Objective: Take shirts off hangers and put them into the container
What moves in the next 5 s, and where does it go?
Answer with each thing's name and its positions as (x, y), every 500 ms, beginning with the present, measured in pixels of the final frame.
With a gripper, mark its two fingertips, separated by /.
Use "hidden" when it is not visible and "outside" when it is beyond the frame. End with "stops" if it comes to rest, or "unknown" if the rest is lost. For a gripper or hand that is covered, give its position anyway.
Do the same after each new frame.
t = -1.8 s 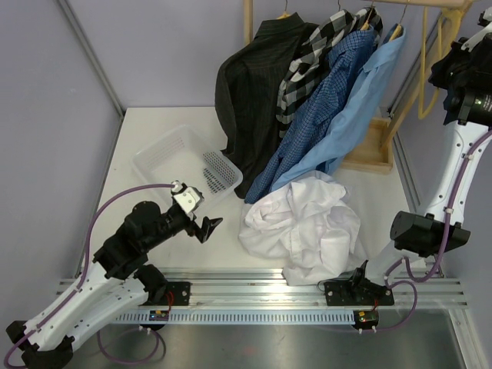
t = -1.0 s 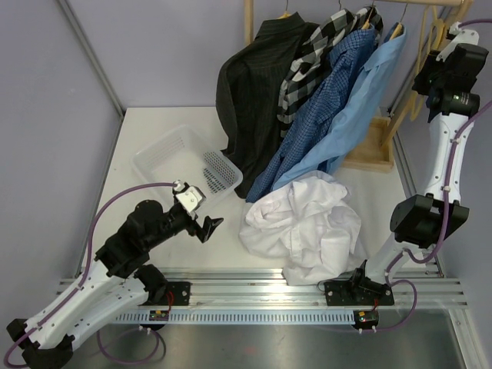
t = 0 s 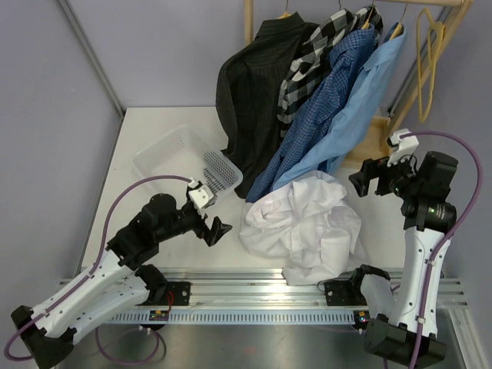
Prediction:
white shirt: (303, 228) (303, 228) (303, 228) (306, 230) (295, 223) (219, 173) (174, 125) (135, 86) (142, 92) (144, 84) (157, 81)
blue checked shirt: (317, 115) (317, 115) (317, 115) (317, 115) (317, 116) (316, 121) (314, 130) (311, 137) stops
robot's left gripper: (215, 203)/(232, 226) (245, 219)/(259, 244) (285, 219)/(305, 239) (304, 236)/(305, 237) (286, 215)/(286, 215) (194, 124)/(194, 124) (88, 20)/(88, 20) outside outside outside outside
robot's right gripper: (351, 176)/(377, 168) (329, 200)/(346, 188) (333, 197)/(352, 186) (334, 197)/(354, 186) stops

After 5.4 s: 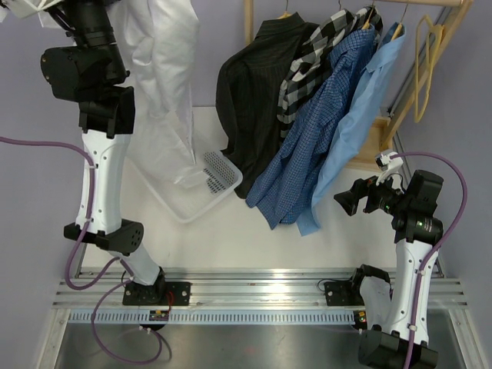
white shirt: (154, 85) (167, 114) (183, 164) (193, 162) (195, 147) (190, 171) (192, 170) stops
robot's left gripper: outside (124, 40)/(124, 40) (160, 114)/(160, 114) (187, 101)/(187, 101) (184, 115)/(184, 115) (168, 146)/(168, 146) (186, 165)/(192, 164) (159, 147)/(186, 147) (161, 172)/(187, 177) stops
robot's right gripper: (336, 196)/(357, 186) (336, 196)/(357, 186) (336, 196)/(357, 186) (336, 195)/(357, 186) (336, 195)/(358, 186) (336, 195)/(358, 186) (337, 196)/(359, 185) (346, 187)/(370, 171) (369, 102)/(394, 100) (371, 56)/(400, 64) (379, 55)/(407, 64)

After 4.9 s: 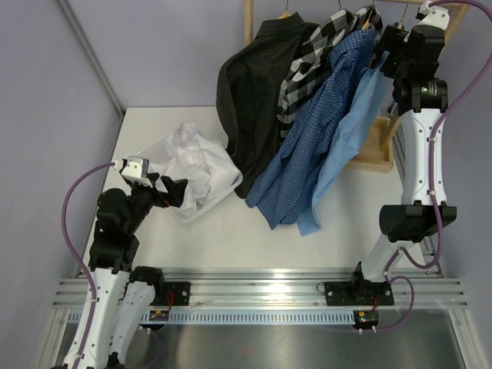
light blue shirt: (352, 128) (360, 143) (361, 144) (363, 144) (367, 146) (369, 150) (369, 182) (352, 203) (329, 205) (320, 203) (317, 204)
yellow hanger: (429, 63) (429, 63) hidden hidden hidden (435, 73) (432, 75) stops
yellow hanger: (388, 54) (395, 55) (394, 54) (392, 54) (390, 53) (390, 59) (382, 125) (342, 181) (303, 183) (291, 176) (289, 177)
blue checked shirt: (311, 137) (314, 141) (314, 141) (314, 141) (316, 145) (319, 147) (322, 143) (318, 125) (319, 110) stops
wooden clothes rack: (357, 81) (357, 81) (357, 81) (357, 81) (365, 86) stops
robot's left gripper: (160, 174)/(186, 179) (160, 174)/(186, 179) (160, 174)/(187, 179) (160, 174)/(187, 179) (160, 174)/(187, 179) (163, 174)/(189, 181) (185, 177)/(206, 192) (212, 185)/(224, 210) (249, 190)/(260, 217) (244, 174)/(257, 179) (238, 171)/(238, 171)
robot's right gripper: (376, 54)/(406, 63) (387, 59)/(400, 63) (381, 59)/(404, 64) (389, 64)/(391, 64) (392, 68)/(394, 68) (395, 71)/(397, 71) (396, 143)/(397, 143) (360, 202)/(361, 201) (331, 185)/(332, 184) (324, 185)/(325, 184) (327, 182)/(327, 181)

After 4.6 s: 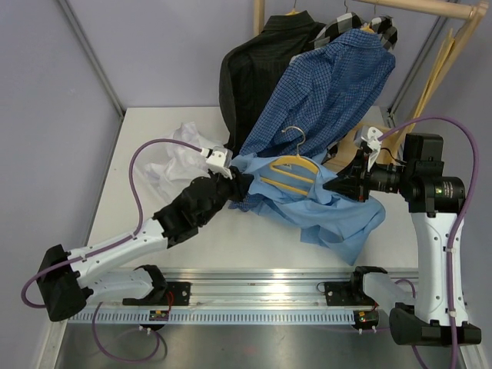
light blue shirt: (319, 203) (317, 204) (319, 207) (318, 212) (315, 216) (306, 219) (304, 219) (302, 220) (300, 221) (301, 219) (303, 213)
yellow hanger: (291, 175) (289, 178) (287, 182) (283, 190) (279, 199) (273, 210) (271, 214) (269, 213) (268, 212) (270, 209) (273, 202)
robot's left gripper: (248, 174)/(252, 175) (230, 169)/(230, 169) (219, 172)/(229, 178) (221, 177)/(236, 211) (260, 175)/(265, 211) (270, 186)/(271, 208) (274, 189)/(275, 209) (275, 201)/(275, 201) (272, 196)/(272, 196) (273, 187)/(273, 187) (277, 177)/(277, 177)
robot's right gripper: (324, 184)/(324, 183) (326, 183)/(327, 182) (326, 189)/(327, 188) (326, 189)/(326, 188) (314, 201)/(314, 200) (309, 208)/(309, 207) (306, 211)/(306, 209) (304, 210)/(304, 209) (305, 202)/(313, 180) (310, 203)/(320, 182) (320, 210)/(330, 185)

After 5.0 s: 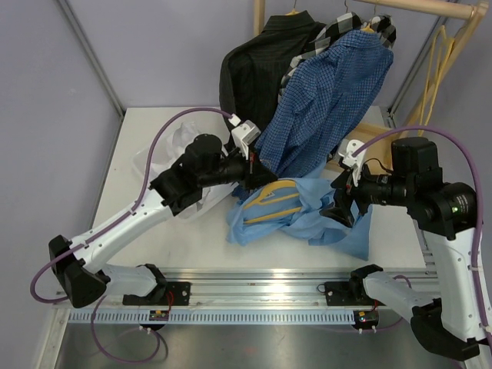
light blue shirt: (303, 213) (308, 206) (314, 203) (320, 201) (317, 208) (311, 216) (311, 220) (315, 217) (319, 214) (322, 212) (323, 213)
yellow hanger: (274, 201) (281, 198) (284, 197) (286, 198) (282, 202) (277, 210) (277, 208) (284, 201) (291, 193) (295, 187) (292, 187)
robot's left gripper: (277, 177)/(277, 177) (279, 168)/(279, 168) (282, 165)/(282, 165) (289, 169)/(289, 170) (288, 175)/(288, 175) (285, 188)/(285, 188) (287, 187)/(287, 187) (287, 185)/(287, 185) (250, 169)/(267, 187) (252, 199)/(273, 203) (248, 189)/(248, 189)
robot's right gripper: (320, 211)/(330, 185) (316, 202)/(331, 188) (314, 184)/(314, 184) (297, 169)/(297, 169) (296, 190)/(299, 184) (307, 204)/(312, 180) (294, 212)/(296, 196) (295, 204)/(295, 203) (312, 195)/(313, 194) (317, 189)/(318, 187) (323, 193)/(324, 192)

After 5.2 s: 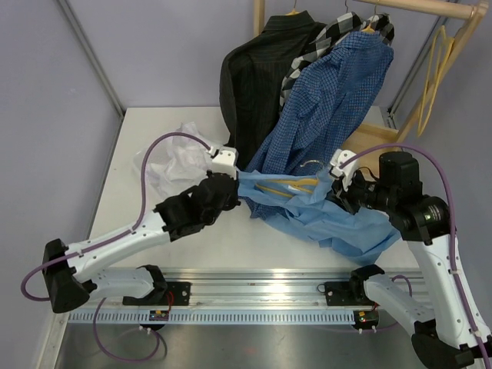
light blue shirt: (323, 214) (324, 213) (321, 212) (320, 217) (320, 221) (319, 224) (318, 225) (317, 223) (316, 219) (315, 217) (314, 215)
yellow hanger: (291, 188) (284, 191) (286, 181) (283, 197) (279, 213) (275, 224) (273, 232) (273, 239) (270, 232) (265, 225) (260, 219)
robot's left gripper: (237, 182)/(237, 182) (228, 185)/(228, 185) (208, 190)/(233, 201) (217, 191)/(236, 217) (255, 215)/(256, 231) (264, 225)/(264, 237) (266, 232)/(266, 232) (268, 242)/(268, 242) (270, 233)/(270, 233) (273, 231)/(273, 231) (243, 226)/(243, 226)
robot's right gripper: (326, 194)/(327, 193) (324, 199)/(324, 196) (322, 189)/(323, 187) (312, 190)/(312, 188) (303, 213)/(303, 211) (303, 217)/(303, 215) (302, 224)/(301, 214) (308, 203)/(320, 182) (302, 218)/(309, 205) (297, 203)/(298, 202) (318, 192)/(318, 192)

